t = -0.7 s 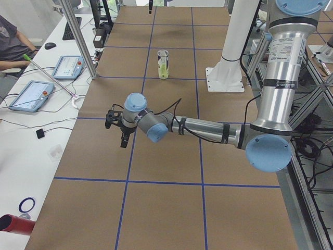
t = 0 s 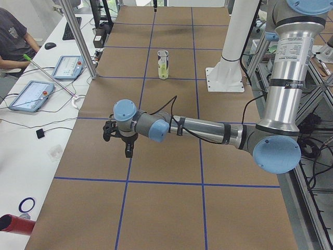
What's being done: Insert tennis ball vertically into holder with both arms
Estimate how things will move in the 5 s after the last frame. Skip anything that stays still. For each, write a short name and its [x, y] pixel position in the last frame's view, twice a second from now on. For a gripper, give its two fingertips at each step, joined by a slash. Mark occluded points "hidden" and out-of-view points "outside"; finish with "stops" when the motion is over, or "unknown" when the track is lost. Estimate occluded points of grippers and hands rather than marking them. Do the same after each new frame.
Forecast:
robot's left gripper: [130, 155]/[133, 139] [131, 156]/[130, 138] [132, 158]/[133, 141] [137, 169]/[137, 151] [145, 176]/[147, 158] [150, 173]/[151, 155] [147, 173]/[149, 155] [145, 163]/[147, 145] [144, 161]/[146, 143] [141, 163]/[144, 145] [139, 161]/[142, 143]

